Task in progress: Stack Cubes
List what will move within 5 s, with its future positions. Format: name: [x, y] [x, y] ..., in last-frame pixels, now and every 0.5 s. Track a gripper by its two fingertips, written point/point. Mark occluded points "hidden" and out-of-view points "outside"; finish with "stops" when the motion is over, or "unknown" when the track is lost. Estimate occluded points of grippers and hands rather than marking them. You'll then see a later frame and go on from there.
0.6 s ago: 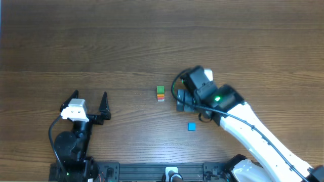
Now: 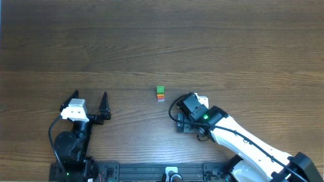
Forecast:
robot's right gripper: [182, 123]/[206, 124] [183, 125]/[201, 126] [187, 125]/[196, 126] [188, 125]/[194, 125] [186, 115]/[192, 116] [165, 79]/[171, 79] [160, 82]/[165, 81] [158, 84]/[163, 84] stops

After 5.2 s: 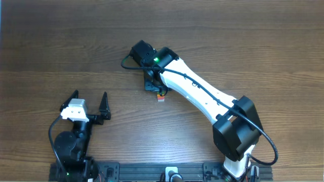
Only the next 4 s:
robot's right gripper: [158, 86]/[164, 86] [156, 87]/[166, 86] [151, 82]/[176, 80] [202, 51]/[231, 53] [232, 79]/[260, 86] [232, 92]/[258, 98] [227, 91]/[255, 94] stops

